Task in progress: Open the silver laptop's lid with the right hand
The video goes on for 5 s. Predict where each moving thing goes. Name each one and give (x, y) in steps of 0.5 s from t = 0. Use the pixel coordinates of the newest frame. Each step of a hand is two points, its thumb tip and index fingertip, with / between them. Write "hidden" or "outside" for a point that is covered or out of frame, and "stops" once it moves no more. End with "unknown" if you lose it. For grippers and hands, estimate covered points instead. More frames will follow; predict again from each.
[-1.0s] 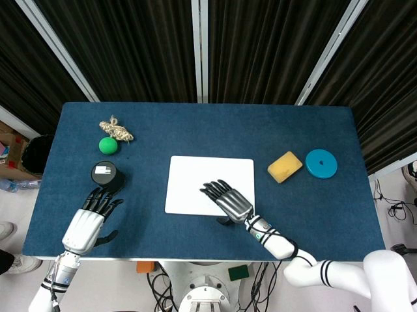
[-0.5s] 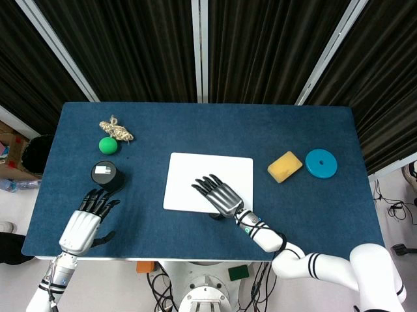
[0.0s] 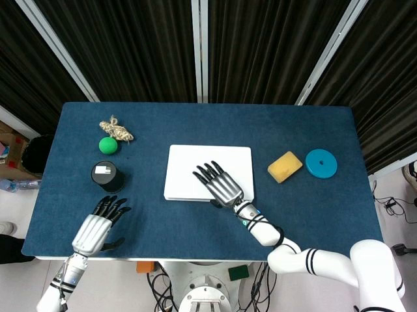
silver laptop: (208, 174) (210, 166) (209, 162) (210, 159) (209, 155) (207, 153) (205, 145) stops
left robot hand: (124, 240)/(130, 209) (150, 234)/(161, 203) (166, 224)/(178, 193) (169, 219)/(179, 189) (168, 214)/(180, 185) (167, 213)/(180, 185) (166, 213)/(178, 186) (164, 214)/(177, 186) (157, 213)/(171, 182) (120, 209)/(126, 175) (64, 214)/(59, 178)
right robot hand: (211, 201)/(193, 172) (213, 187)/(193, 158) (213, 182)/(193, 152) (214, 178)/(194, 148) (215, 164)/(197, 134) (221, 131)/(211, 103) (232, 110)/(228, 78) (236, 99)/(233, 66) (235, 101)/(227, 68) (272, 129)/(268, 92) (359, 187)/(367, 147)

